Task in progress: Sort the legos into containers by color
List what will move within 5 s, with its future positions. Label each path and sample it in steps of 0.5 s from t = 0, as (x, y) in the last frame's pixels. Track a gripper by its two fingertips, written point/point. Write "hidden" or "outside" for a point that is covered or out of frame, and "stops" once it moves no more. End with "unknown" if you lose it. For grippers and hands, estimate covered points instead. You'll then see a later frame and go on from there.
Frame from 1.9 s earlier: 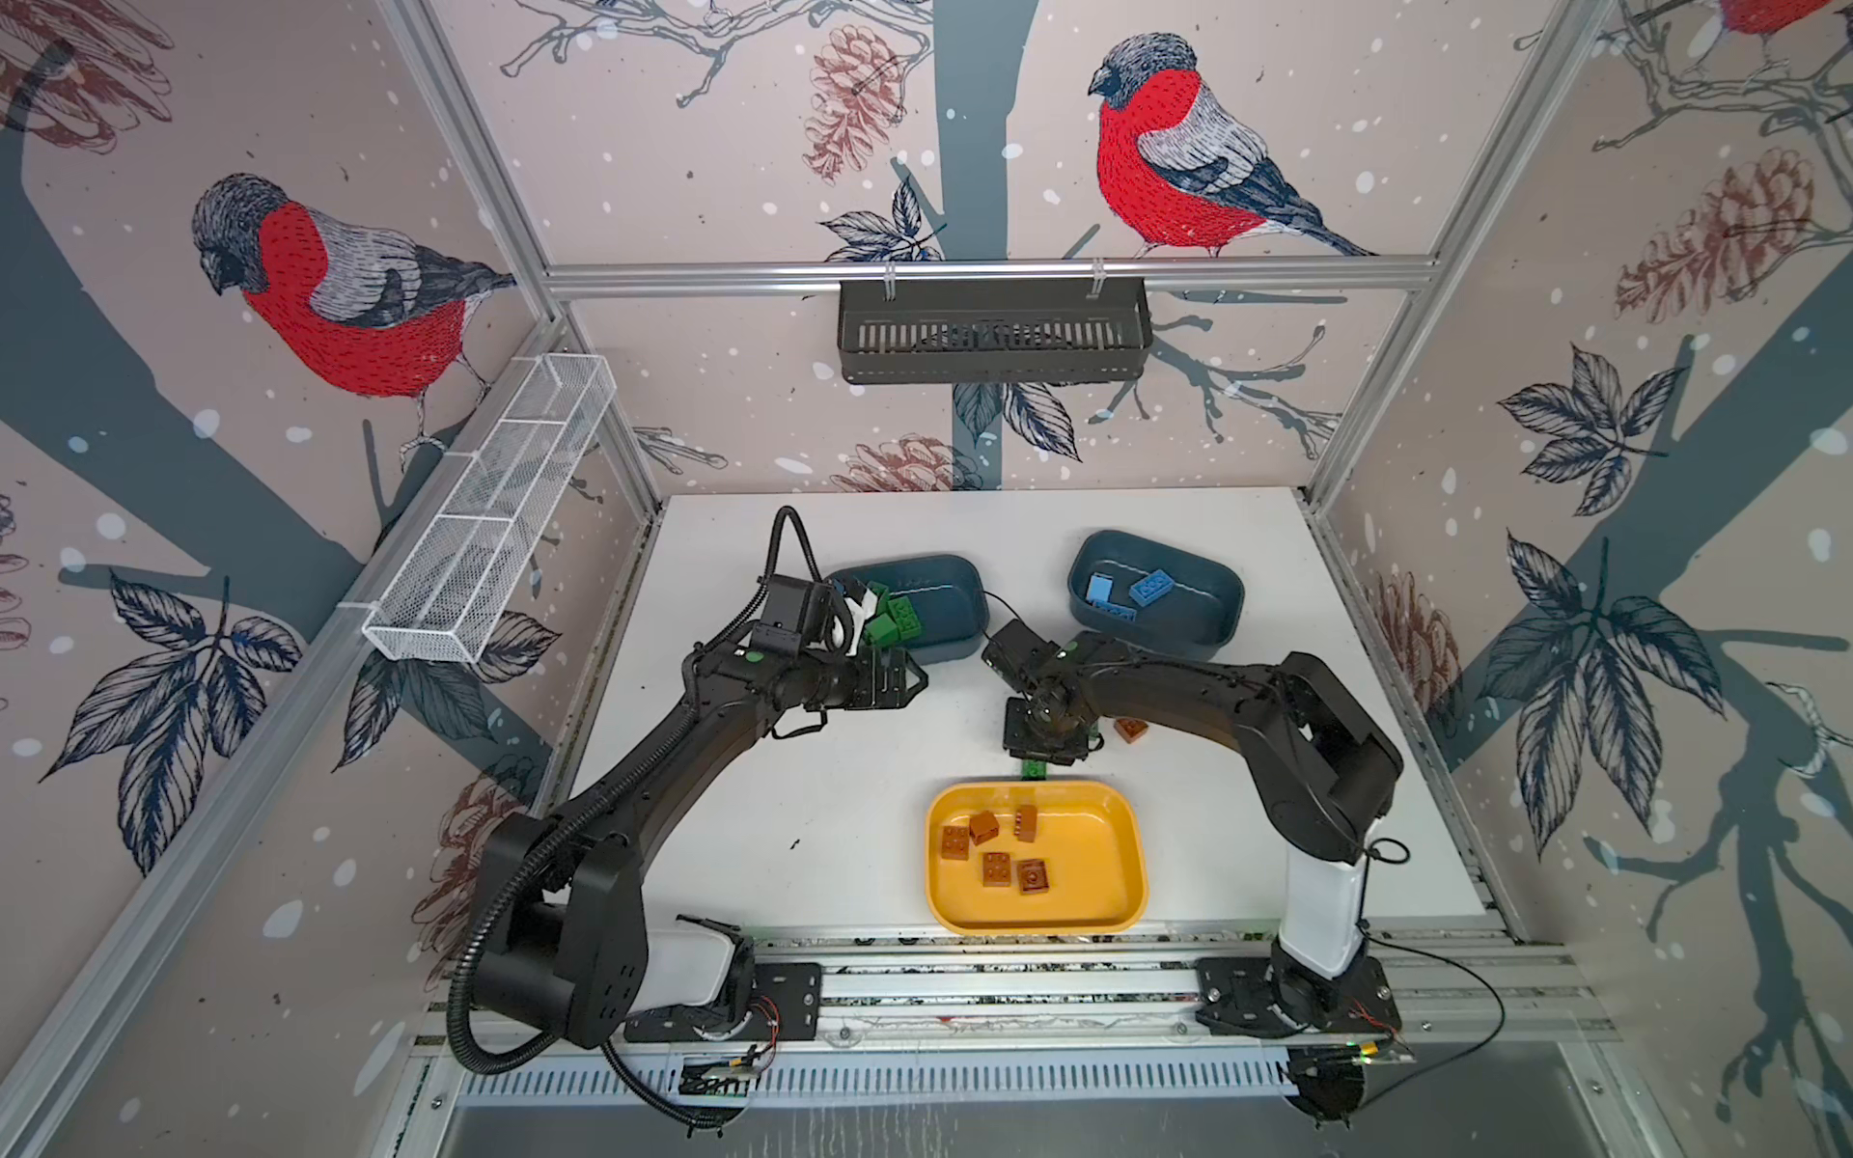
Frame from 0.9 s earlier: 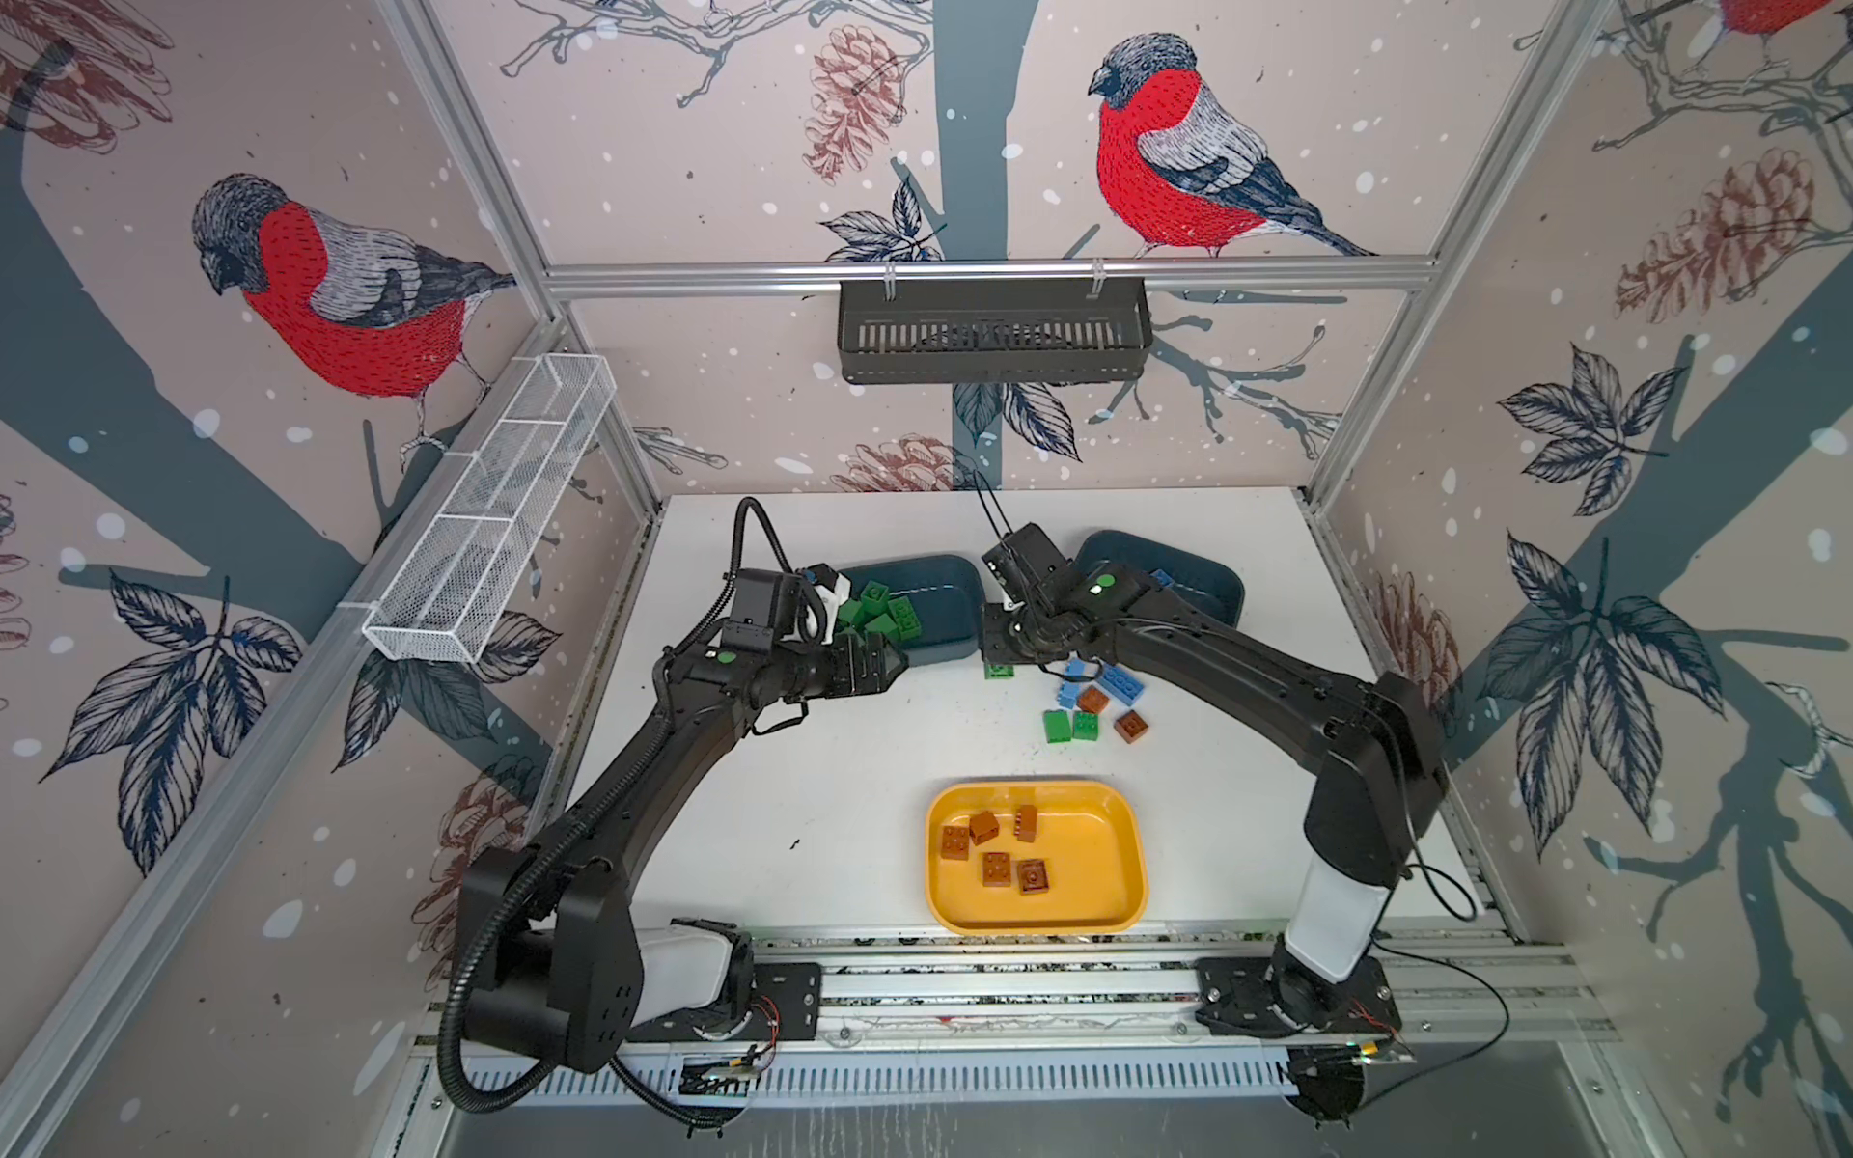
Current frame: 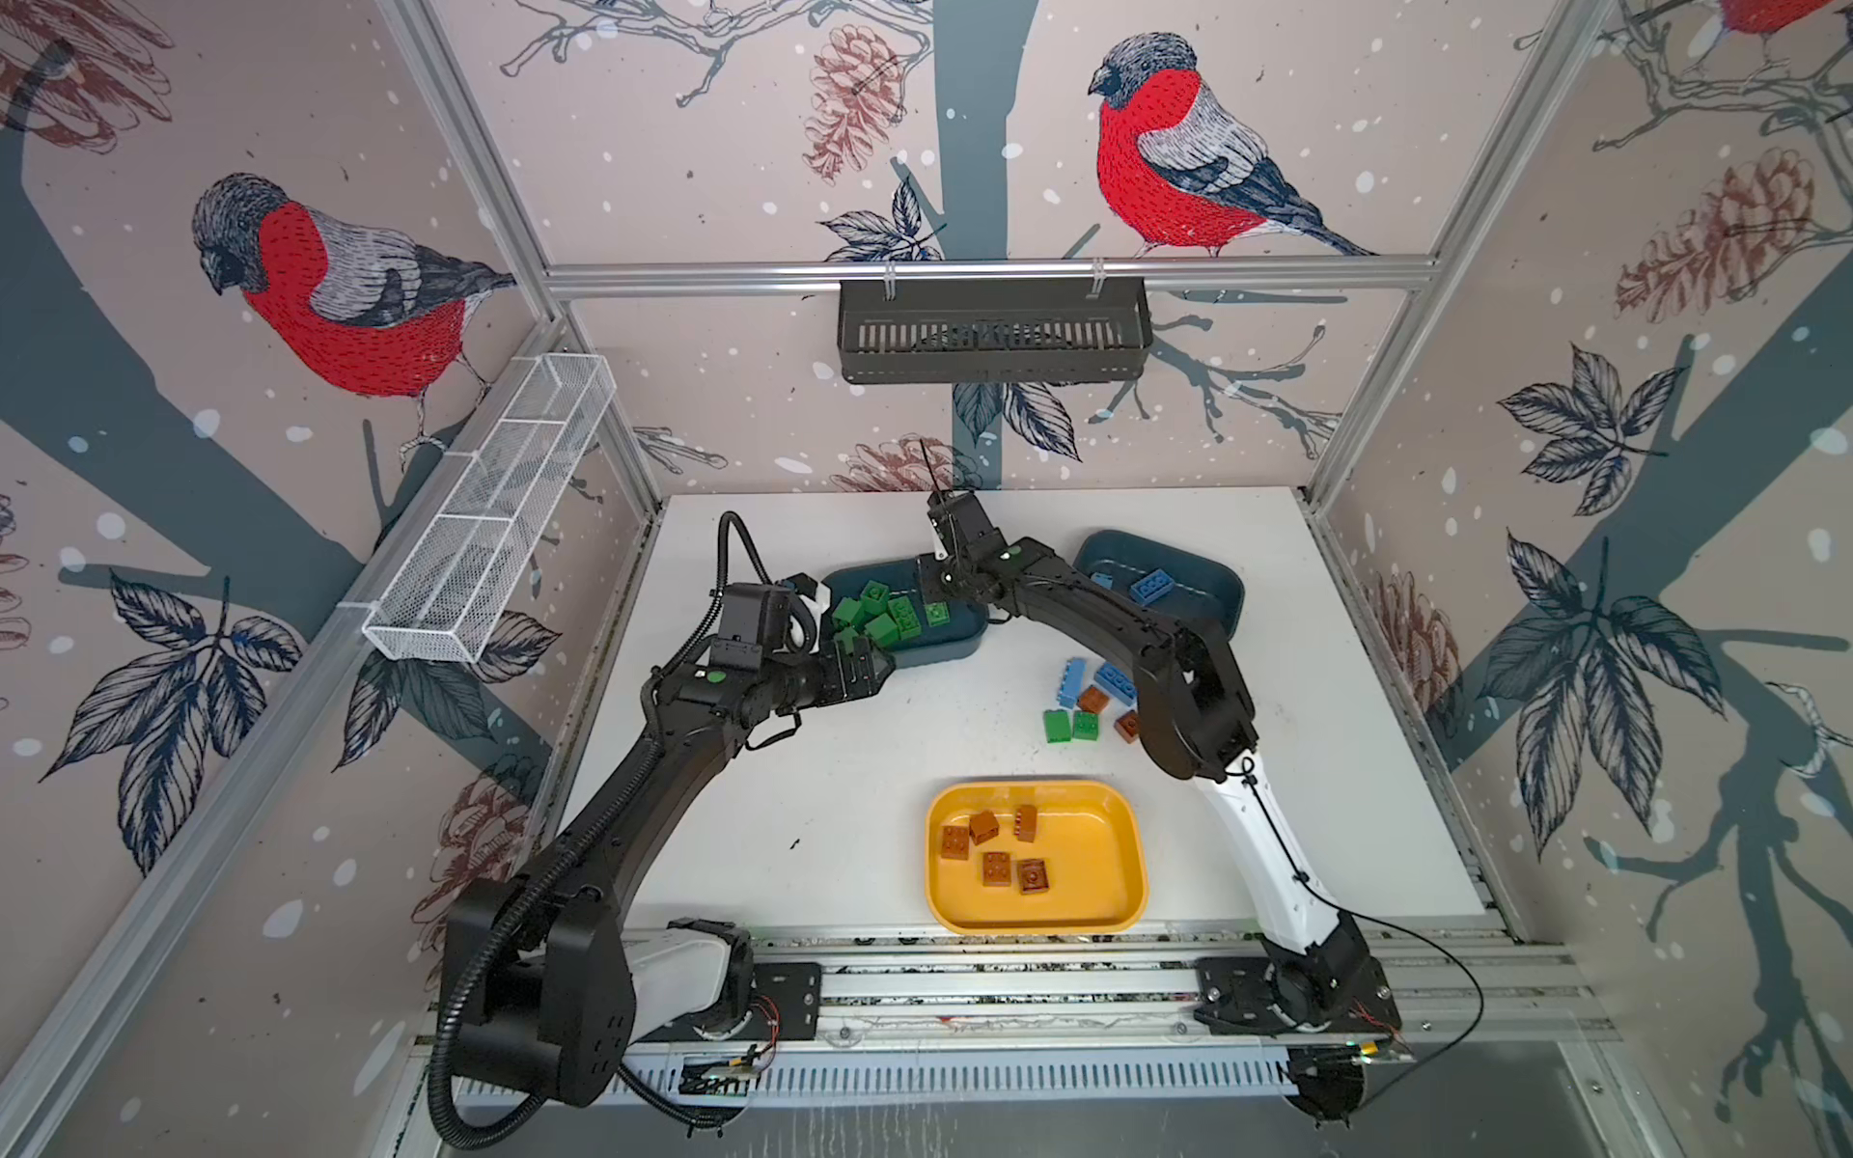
long blue lego brick: (1071, 680) (1071, 680) (1071, 680) (1066, 683) (1068, 683) (1080, 653) hidden hidden hidden hidden (1123, 591)
robot's left gripper: (836, 677)/(893, 664) (842, 682)/(897, 669) (853, 683)/(906, 669) (852, 685)/(905, 672) (852, 685)/(905, 672) (853, 677)/(906, 665) (870, 649)/(917, 636) stops
robot's right gripper: (912, 577)/(938, 573) (922, 577)/(964, 569) (1040, 671)/(1093, 674) (1042, 670)/(1080, 677) (1047, 680)/(1073, 684) (1058, 658)/(1075, 660) (1135, 580)/(1152, 582) (1135, 594)/(1149, 589) (1118, 601)/(1141, 591) (1100, 616)/(1135, 602) (1097, 683)/(1136, 672)

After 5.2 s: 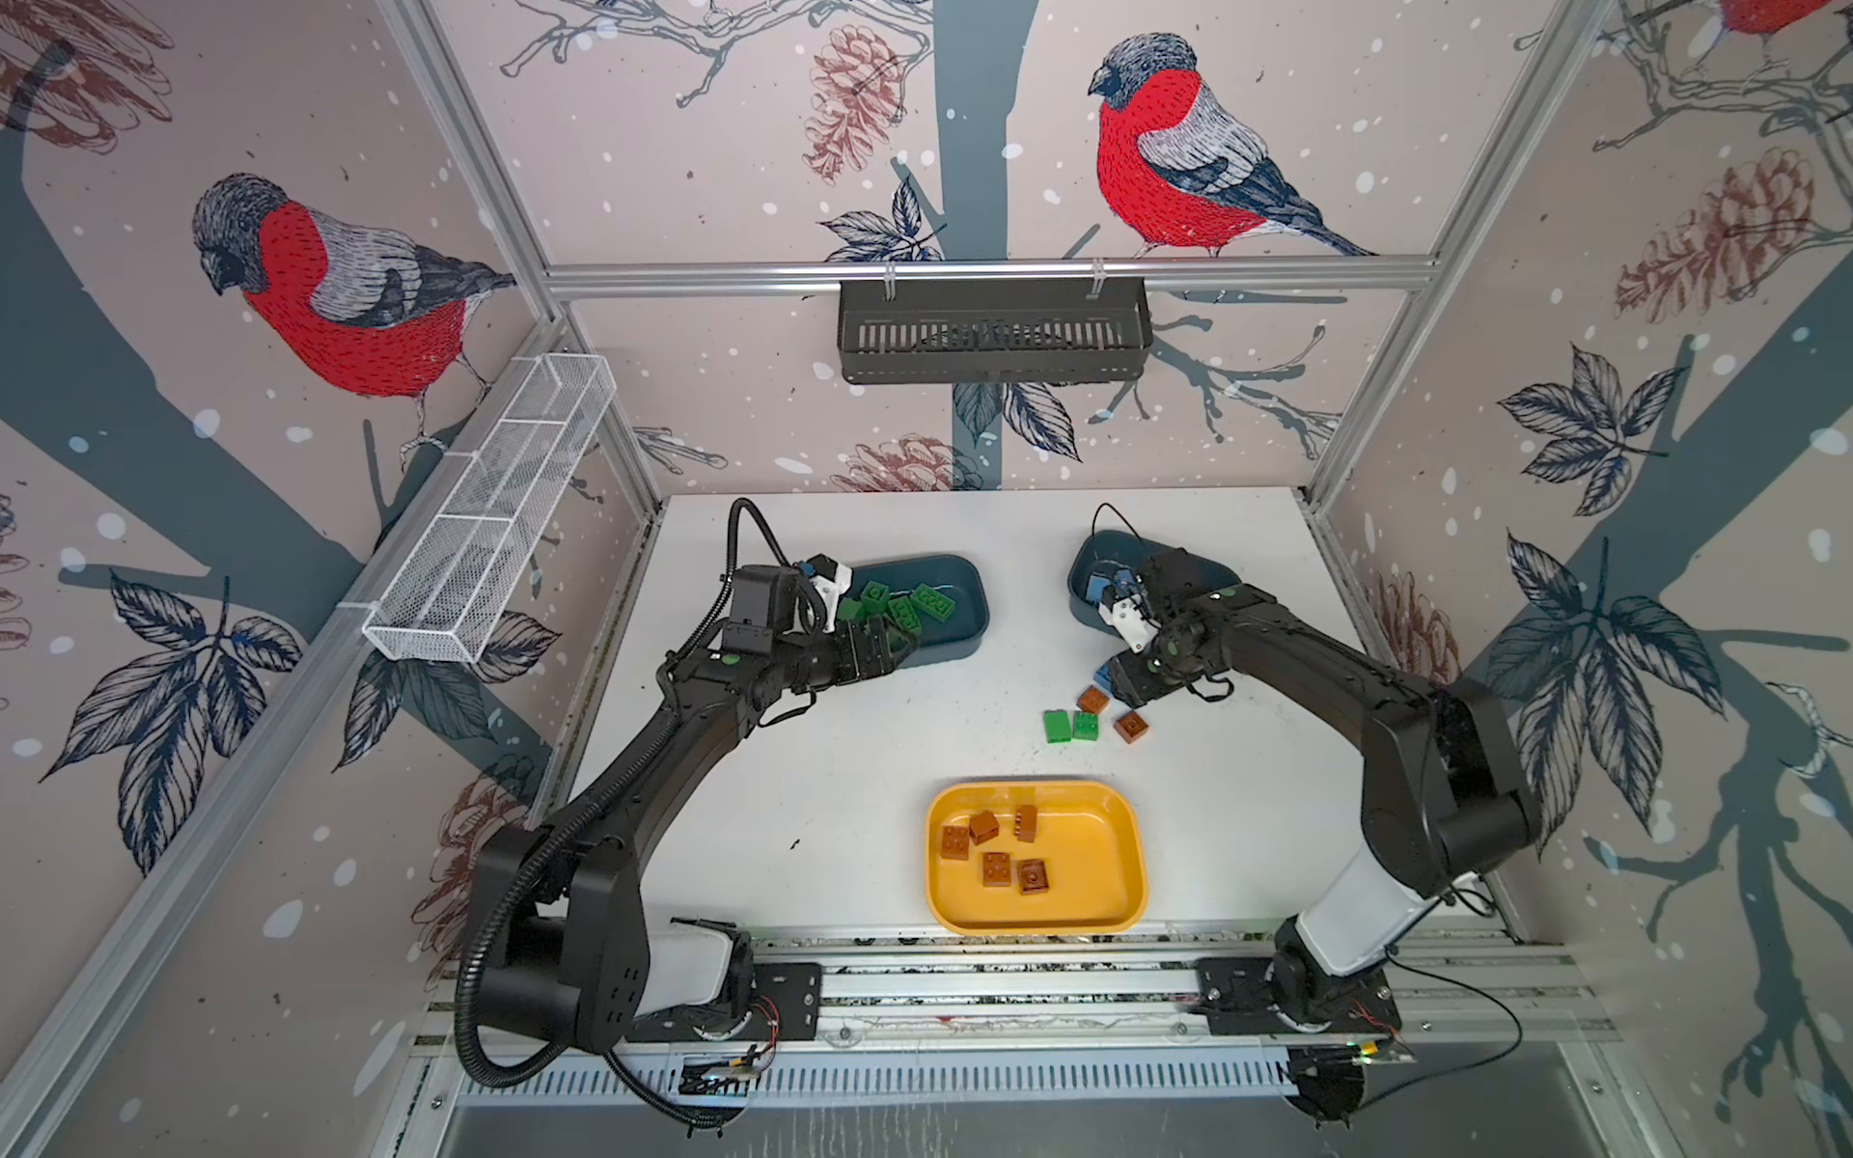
long blue lego brick: (1118, 683) (1118, 683) (1123, 660) hidden (1196, 625) hidden hidden hidden hidden hidden (1196, 625)
robot's left gripper: (868, 656)/(917, 643) (864, 657)/(914, 644) (872, 652)/(919, 639) (899, 632)/(942, 620) (901, 626)/(944, 614) (895, 632)/(940, 620) stops
robot's right gripper: (1115, 693)/(1147, 678) (1114, 702)/(1142, 682) (1114, 668)/(1129, 657) (1173, 600)/(1193, 593) (1165, 605)/(1202, 592) (1090, 647)/(1133, 634) (1078, 704)/(1112, 684) (1082, 710)/(1109, 692) (1087, 686)/(1104, 673) (1069, 746)/(1082, 726) (1057, 847)/(1062, 819)

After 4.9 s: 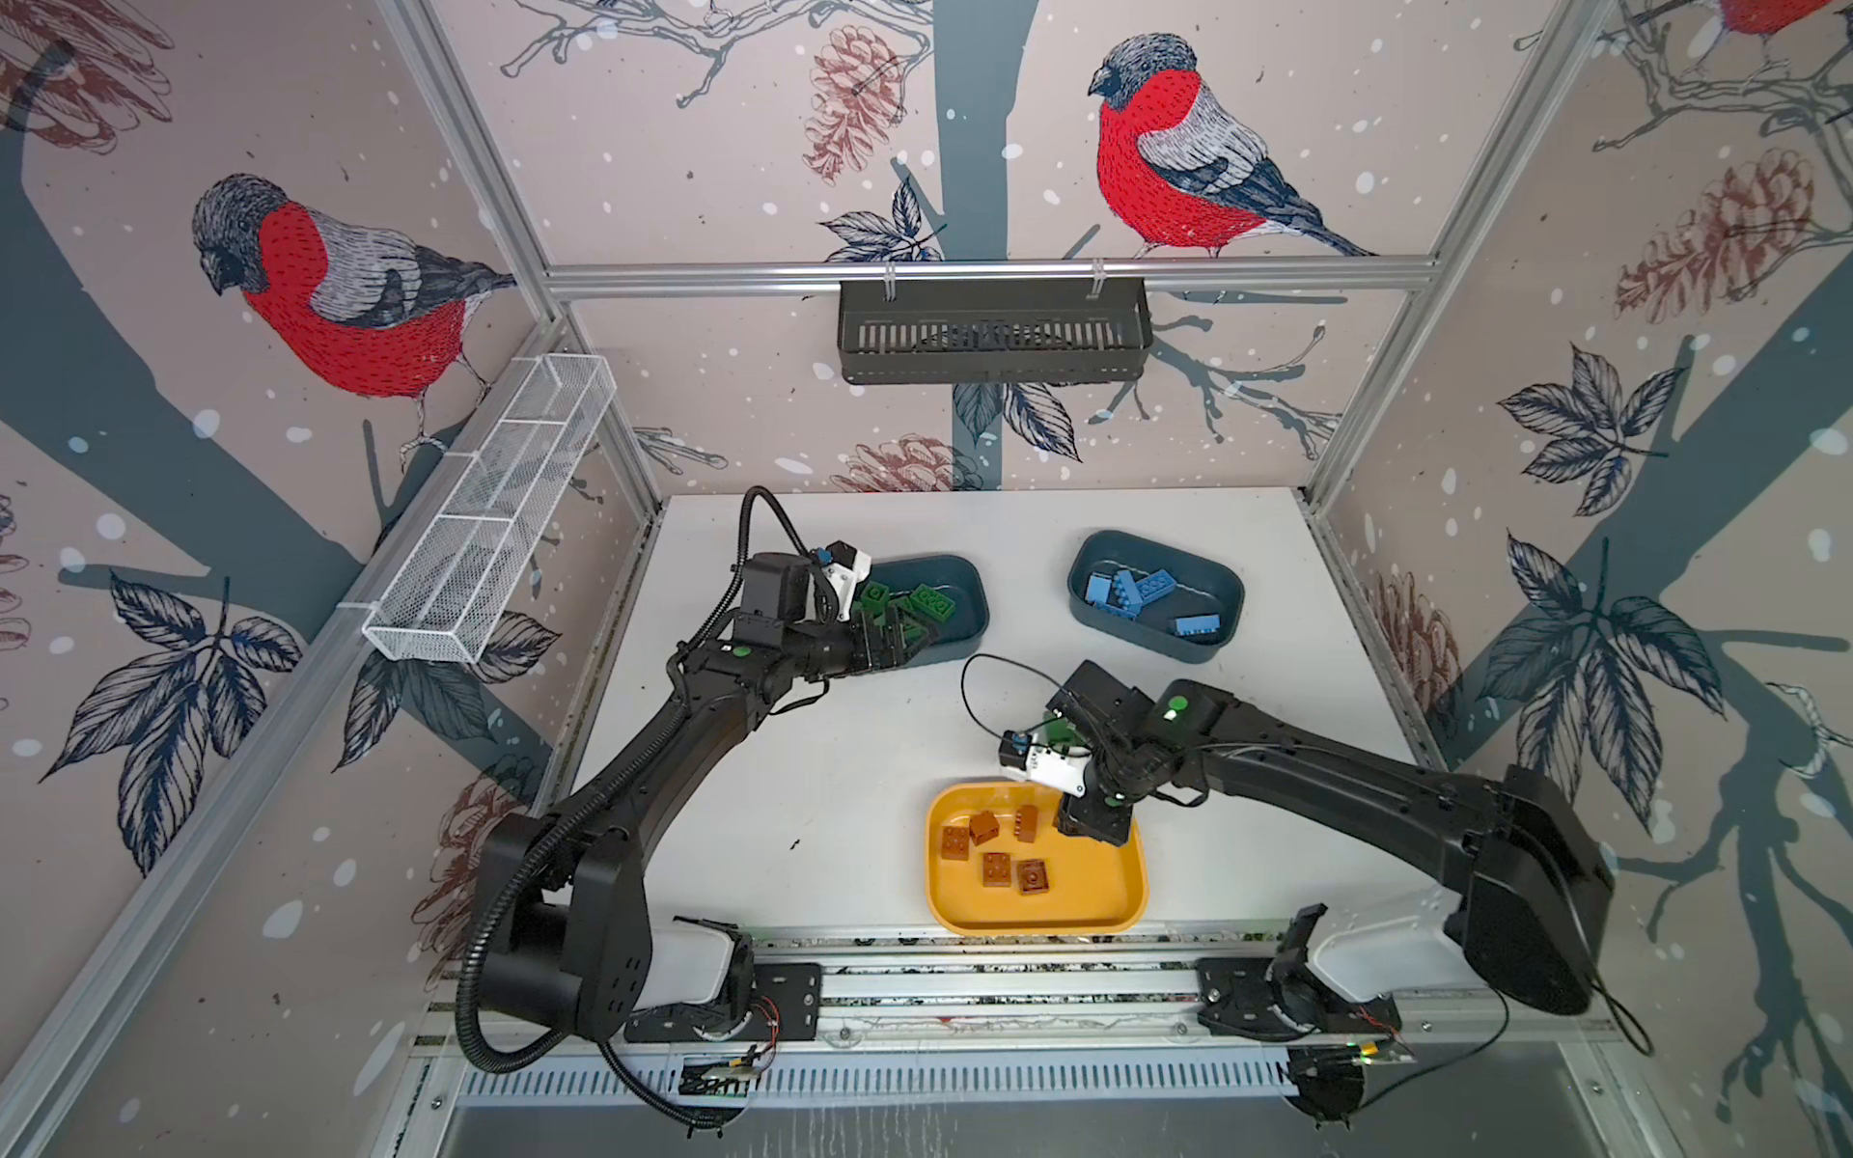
square green lego brick: (1057, 724) hidden (1057, 724) (1057, 724) (1054, 727) (1048, 735) hidden hidden hidden (941, 625) (939, 625)
robot's right gripper: (1063, 832)/(1070, 806) (1049, 830)/(1060, 779) (1058, 737)/(1082, 696) (1035, 720)/(1069, 690) (1027, 739)/(1067, 721) (1012, 741)/(1050, 723) (1033, 745)/(1055, 732) (1015, 694)/(1034, 683) (935, 607)/(953, 598) (922, 611)/(949, 594) (1007, 629)/(1049, 615)

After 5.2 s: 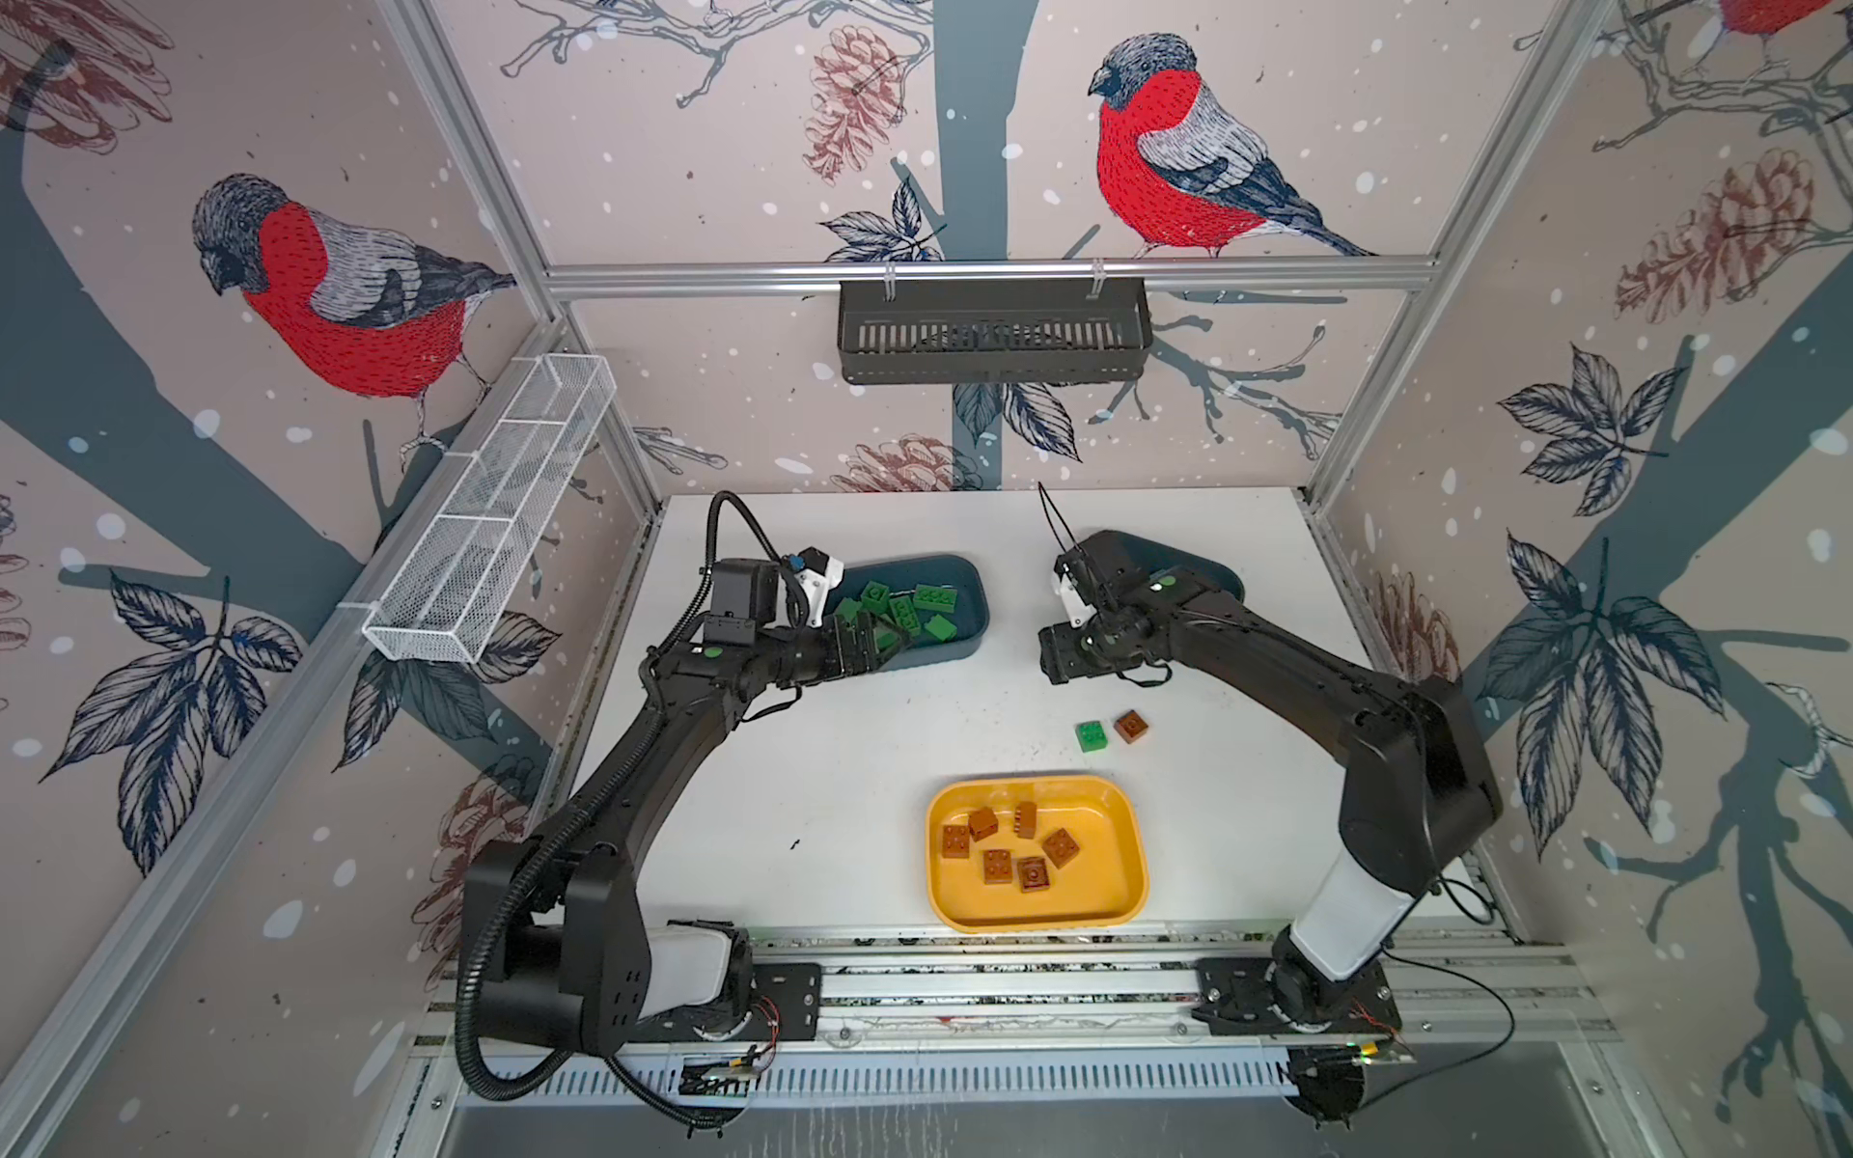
square green lego brick: (1092, 735) (1092, 735) hidden hidden hidden hidden (958, 617) stops
robot's right gripper: (1041, 666)/(1089, 657) (1067, 736)/(1112, 730) (1071, 738)/(1099, 733) (1051, 677)/(1073, 672) (947, 586)/(967, 579) (943, 603)/(975, 589) (1039, 643)/(1083, 628) (1117, 725)/(1166, 714) (1113, 732)/(1148, 719) (1117, 730)/(1137, 720) (1045, 745)/(1065, 732)

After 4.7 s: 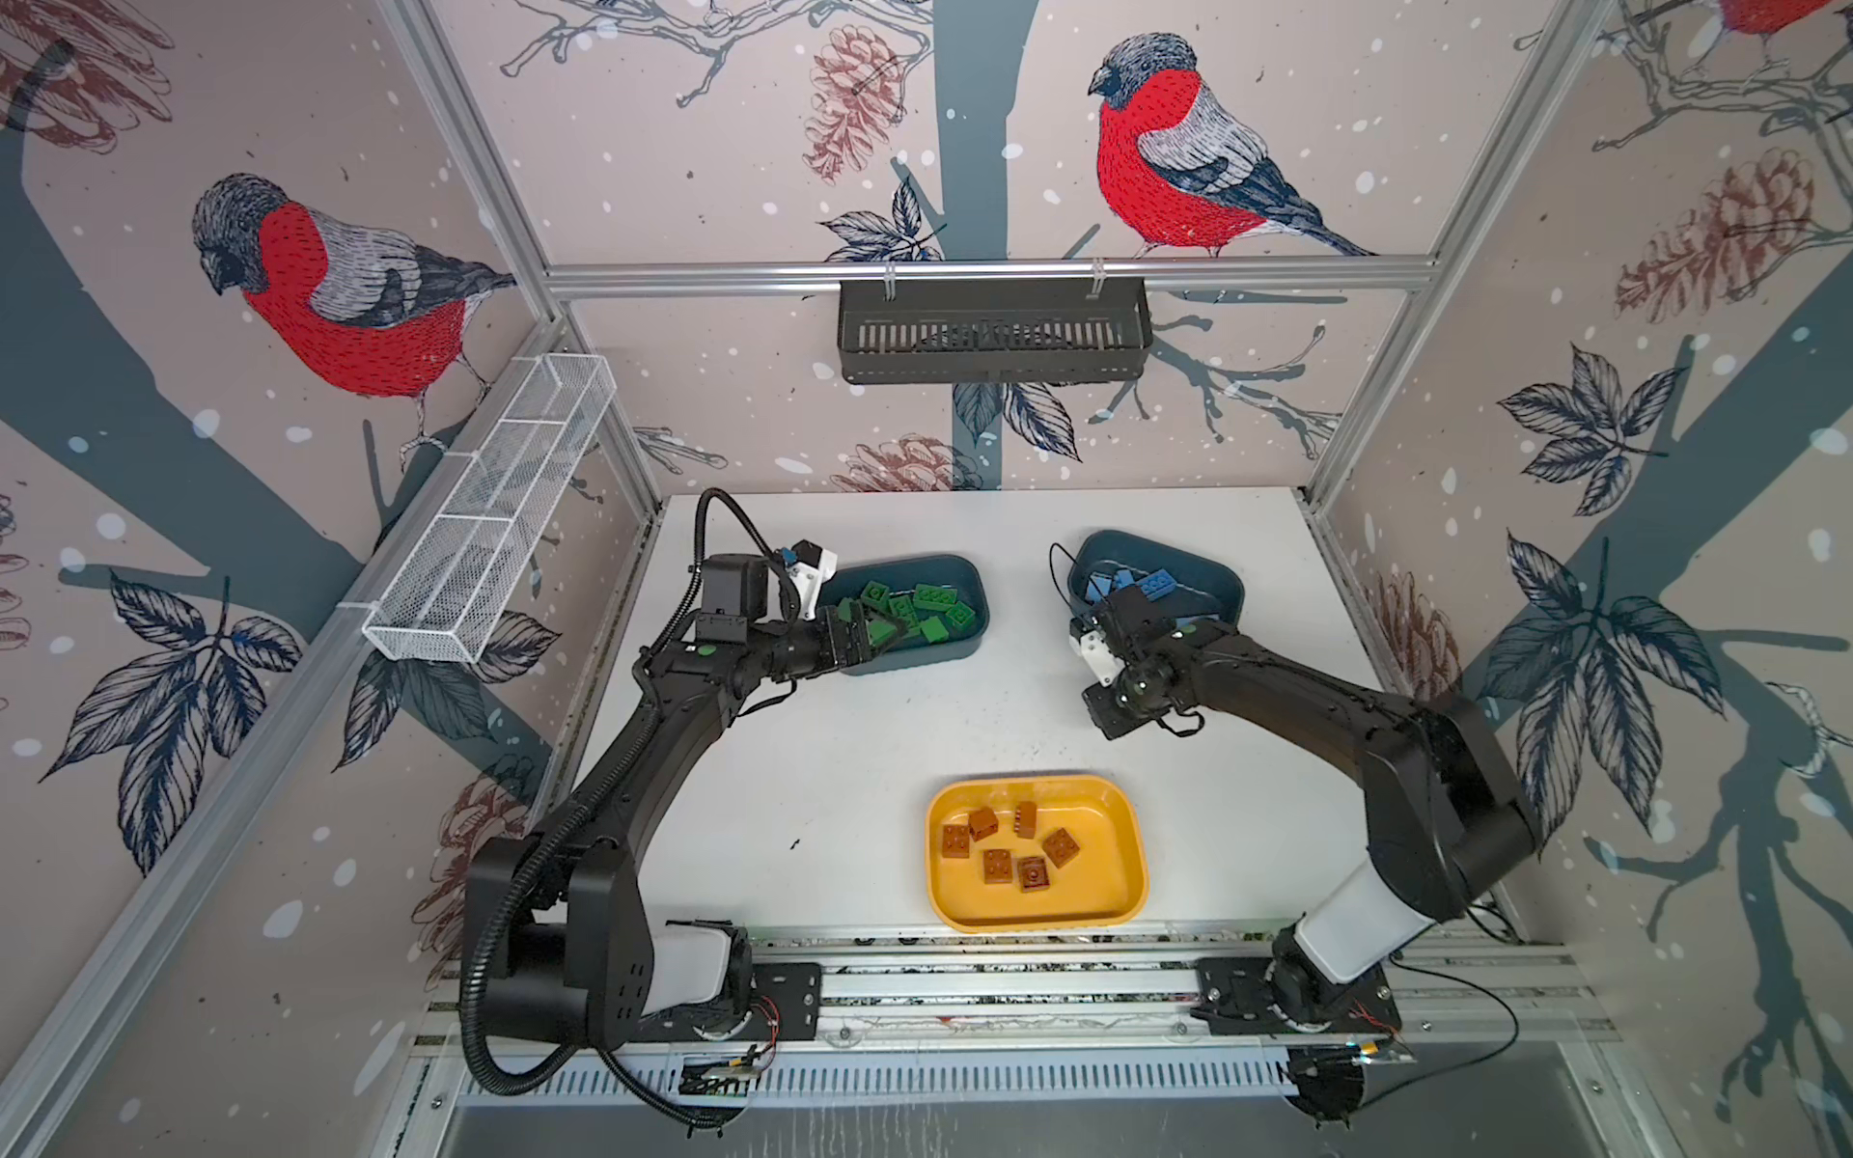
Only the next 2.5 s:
robot's left gripper: (864, 642)/(906, 628) (872, 666)/(913, 655) (863, 686)/(907, 673) (743, 670)/(811, 657) (723, 675)/(790, 668) (726, 649)/(794, 646)
robot's right gripper: (1095, 721)/(1115, 710) (1044, 795)/(1064, 781) (1036, 796)/(1076, 775) (1145, 681)/(1217, 680) (1234, 680)/(1308, 699) (1229, 644)/(1301, 657)

